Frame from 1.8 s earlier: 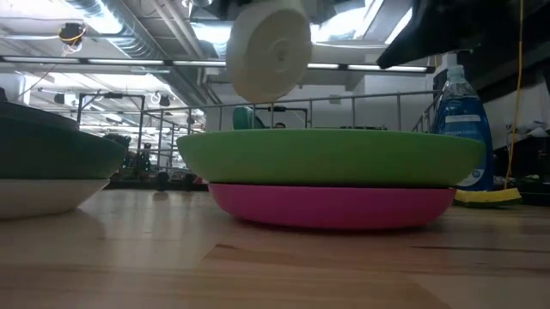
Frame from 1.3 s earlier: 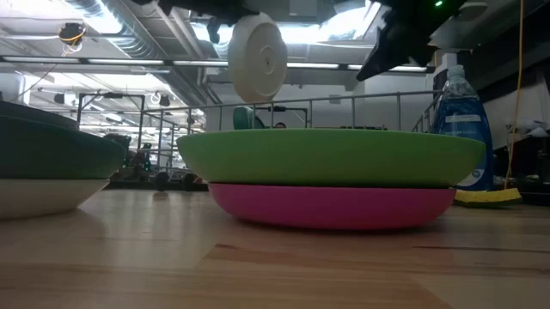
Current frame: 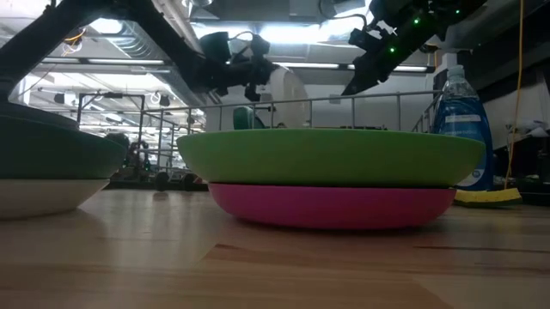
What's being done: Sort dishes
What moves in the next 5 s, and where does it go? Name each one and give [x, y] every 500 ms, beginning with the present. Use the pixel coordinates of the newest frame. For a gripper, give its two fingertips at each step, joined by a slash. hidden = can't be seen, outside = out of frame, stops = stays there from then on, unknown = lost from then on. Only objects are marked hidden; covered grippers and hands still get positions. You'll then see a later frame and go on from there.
white plate: [290, 105] [286, 118] [283, 130] [282, 138] [284, 139] [284, 139] [284, 139] [284, 139] hidden hidden hidden
light green plate: [331, 159] [331, 159] [331, 159] [331, 159] [331, 159] [331, 159] [331, 159] [331, 159] [340, 142] [345, 130] [345, 130]
left gripper: [280, 67]/[271, 76] [277, 80]/[268, 87] [274, 93]/[266, 99] [273, 96]/[263, 106] [278, 85]/[259, 106] [278, 76]/[258, 99] [289, 58]/[261, 90] [302, 51]/[255, 75] [284, 49]/[240, 58] outside outside
right gripper: [341, 94]/[346, 95] [341, 94]/[346, 95] [341, 94]/[346, 95] [341, 94]/[346, 95] [341, 94]/[346, 95] [341, 94]/[346, 95] [343, 95]/[346, 99] [359, 87]/[366, 106] [387, 73]/[398, 95] outside outside

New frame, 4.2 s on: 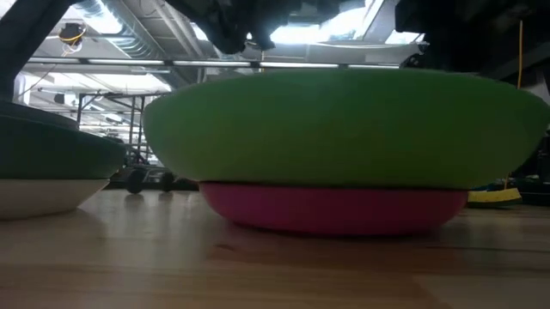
light green plate: [345, 130] [345, 130] [345, 130] [345, 130] [345, 130] [342, 125] [324, 97] [307, 70] [284, 16] hidden hidden
pink plate: [333, 209] [333, 209] [333, 209] [333, 209] [333, 209] [330, 208] [314, 206] [298, 203] stops
left gripper: [268, 48]/[232, 52] outside outside outside [178, 65]/[123, 56] [177, 110]/[105, 136] [180, 60]/[133, 77] [184, 10]/[162, 19] outside outside outside

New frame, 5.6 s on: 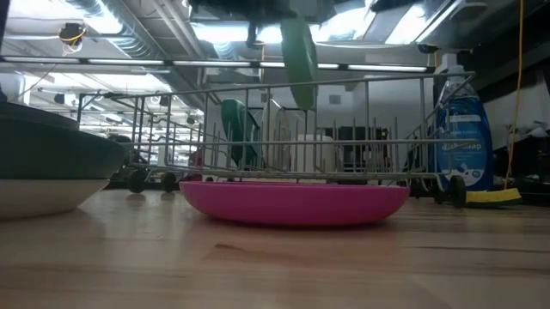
white plate: [276, 136] [276, 136] [276, 136] [276, 136] [275, 136] [273, 136] [266, 137] stops
light green plate: [299, 62] [295, 78] [292, 94] [293, 116] [290, 124] [288, 131] [283, 133] stops
left gripper: [297, 16]/[284, 20] [294, 35]/[281, 40] [292, 56]/[279, 61] [297, 80]/[282, 82] [294, 88]/[277, 92] [292, 95]/[272, 102] [284, 99]/[265, 106] [279, 92]/[265, 100] [272, 76]/[266, 86] [267, 56]/[263, 69] [266, 33]/[242, 45]
right gripper: [370, 9]/[376, 12] [365, 34]/[370, 37] [359, 59]/[364, 61] [351, 76]/[355, 78] [349, 81]/[353, 84] [347, 85]/[351, 89] [353, 92]/[357, 95] [353, 92]/[357, 95] [353, 92]/[357, 95] [355, 88]/[379, 84] [355, 61]/[387, 69]

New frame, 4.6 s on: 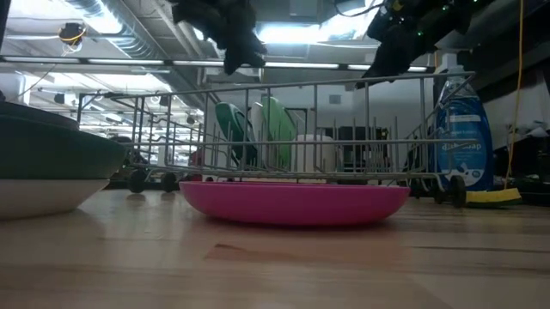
pink plate: [295, 203] [295, 203] [295, 203] [295, 203] [297, 203] [298, 200] [372, 93] [468, 21] [424, 38] [379, 55] [373, 62]
left gripper: [266, 52]/[263, 65] [259, 30]/[236, 39] [223, 15]/[206, 4] [229, 137]/[189, 126] [225, 199]/[196, 230] [241, 197]/[238, 216] [314, 0]/[331, 0] outside outside [371, 1]/[356, 4] [374, 3]/[357, 8]
right gripper: [356, 87]/[385, 81] [361, 53]/[392, 63] [394, 15]/[418, 35] [443, 3]/[460, 19] [432, 7]/[458, 29] [431, 4]/[455, 27] outside outside outside outside outside

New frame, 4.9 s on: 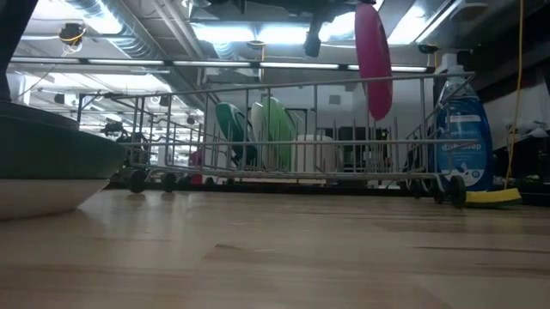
pink plate: [374, 62] [370, 61] [376, 53] [378, 88] [373, 113] [372, 120] [367, 122] stops
left gripper: [375, 3]/[357, 8] [370, 5]/[357, 9] [378, 0]/[362, 0] [379, 27]/[364, 31] [372, 58]/[357, 59] [369, 67]/[356, 78] [361, 74]/[347, 83] [316, 75]/[300, 81] [216, 67]/[195, 66] [146, 37]/[91, 45] outside

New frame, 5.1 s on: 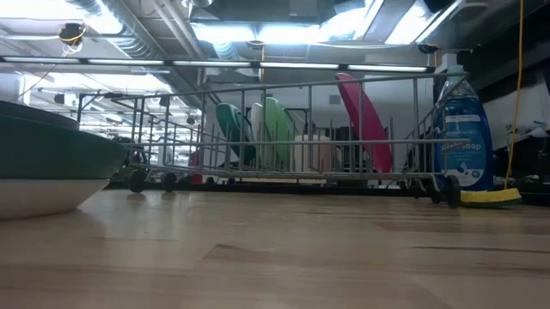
dark green bowl: [53, 151] [53, 151] [53, 151] [53, 151] [53, 151] [53, 151] [53, 151] [54, 145] [56, 118] [56, 116] [54, 133]
gray bowl: [34, 122] [34, 122] [34, 122] [34, 122] [34, 122] [34, 122] [34, 122] [34, 122] hidden hidden [38, 60]

